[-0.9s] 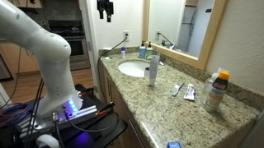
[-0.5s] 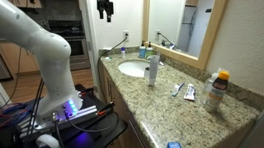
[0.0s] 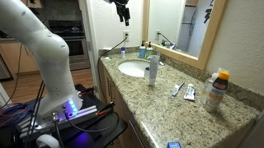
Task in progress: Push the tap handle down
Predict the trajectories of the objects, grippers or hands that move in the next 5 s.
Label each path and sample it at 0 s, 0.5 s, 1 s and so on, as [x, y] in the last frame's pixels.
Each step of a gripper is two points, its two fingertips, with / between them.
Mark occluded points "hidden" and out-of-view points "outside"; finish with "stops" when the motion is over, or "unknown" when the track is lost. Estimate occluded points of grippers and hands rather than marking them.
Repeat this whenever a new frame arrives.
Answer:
black robot gripper: [122, 22]/[127, 25] [134, 25]/[139, 29] [140, 30]/[145, 33] [145, 35]/[150, 38] [149, 39]/[156, 42] [150, 44]/[157, 47] [153, 47]/[159, 50] [153, 49]/[157, 51] [153, 51]/[155, 53] stops

